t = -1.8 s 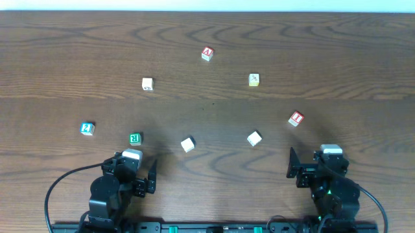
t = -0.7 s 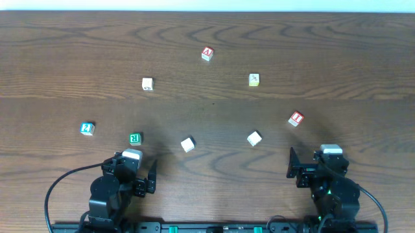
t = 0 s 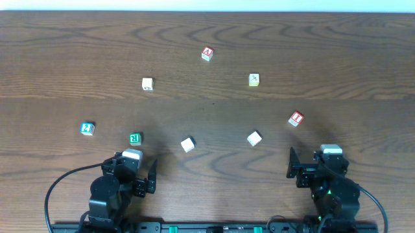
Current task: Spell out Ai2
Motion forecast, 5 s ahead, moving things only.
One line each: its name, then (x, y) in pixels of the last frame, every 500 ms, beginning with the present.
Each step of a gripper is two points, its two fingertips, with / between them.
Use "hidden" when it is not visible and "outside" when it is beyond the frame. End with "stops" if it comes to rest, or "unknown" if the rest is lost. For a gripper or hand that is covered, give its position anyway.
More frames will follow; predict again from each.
red letter I block: (296, 118) (296, 118) hidden hidden (296, 118) (296, 118) (296, 118) (296, 118) hidden hidden (210, 95)
robot's right gripper: (292, 149)/(327, 148) (282, 146)/(303, 153) (282, 133)/(296, 138) (276, 104)/(297, 119) (286, 97)/(311, 115) (284, 109)/(304, 123) (285, 110)/(303, 122) (284, 113)/(302, 126) (291, 117)/(297, 121) (271, 96)/(278, 99) (205, 94)/(213, 93)

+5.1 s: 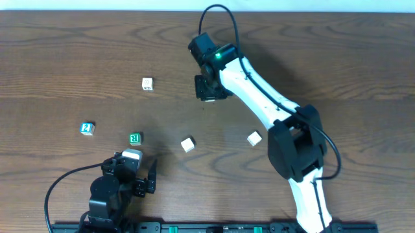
red letter A block: hidden hidden (207, 54) (207, 54) (207, 54) hidden hidden hidden (207, 55) (204, 57) (201, 62)
robot's right gripper: (206, 97)/(214, 96) (212, 98)/(219, 99) (210, 102)/(218, 103) (211, 104)/(218, 104) (208, 104)/(221, 105) (200, 93)/(222, 94) (189, 48)/(215, 50) (202, 44)/(225, 52) (202, 38)/(213, 42) (203, 43)/(207, 44) (200, 53)/(207, 55)

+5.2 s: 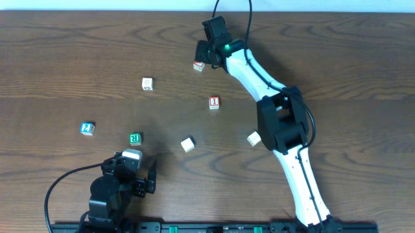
robot's right gripper: (197, 52)/(211, 55) (183, 62)/(202, 63) (189, 63)/(207, 66) (197, 55)/(215, 62) (194, 55)/(211, 62) (192, 58)/(209, 65) (195, 63)/(206, 67) (196, 66)/(207, 68) (197, 68)/(206, 67) (197, 58)/(205, 56) (194, 59)/(200, 55)

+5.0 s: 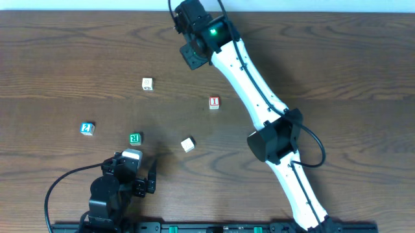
red letter A block: hidden (176, 89) (196, 86) (186, 94) (198, 91) (191, 103) (191, 105) (193, 105) (197, 101) stops
robot's right gripper: (195, 58)/(201, 54) (179, 92)/(183, 87) (197, 91)/(199, 86) (189, 98)/(192, 93) (208, 86)/(212, 81) (194, 107)/(196, 101) (193, 106)/(194, 100) (197, 108)/(198, 103) (199, 107)/(202, 97) (198, 107)/(201, 94) (201, 105)/(206, 91)

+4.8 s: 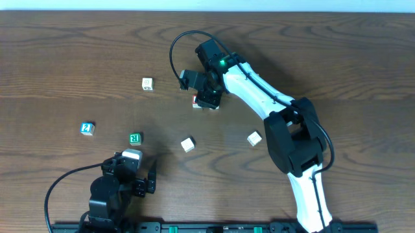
robot's left gripper: (125, 153)/(155, 161) (125, 153)/(155, 161) (125, 153)/(155, 161) (125, 153)/(155, 161) (124, 152)/(155, 160) (89, 152)/(124, 146) (63, 144)/(98, 131) (61, 132)/(91, 119) (62, 138)/(91, 125) (58, 125)/(89, 120) (68, 124)/(98, 124)
robot's right gripper: (201, 106)/(205, 92) (201, 106)/(206, 90) (195, 100)/(203, 80) (200, 119)/(214, 84) (222, 123)/(239, 85) (222, 123)/(238, 86) (224, 121)/(241, 84) (223, 118)/(240, 82) (222, 118)/(239, 82) (219, 117)/(235, 82) (218, 116)/(235, 81)

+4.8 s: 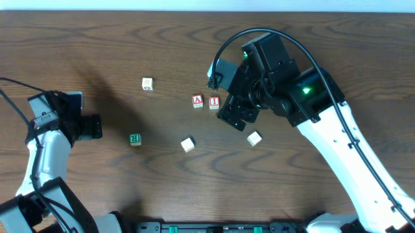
robot's left gripper: (67, 125)/(98, 124) (70, 125)/(100, 127) (78, 126)/(100, 128) (82, 126)/(97, 128) (85, 127)/(94, 128) (92, 115)/(99, 114) (163, 77)/(169, 79) (225, 91)/(232, 94) (229, 95)/(236, 95) (228, 103)/(235, 104) (227, 100)/(234, 101)
robot's right gripper: (218, 116)/(235, 81) (218, 115)/(234, 80) (218, 115)/(234, 80) (217, 114)/(234, 79) (217, 114)/(234, 79) (218, 100)/(240, 66) (275, 105)/(315, 73) (307, 141)/(354, 112) stops

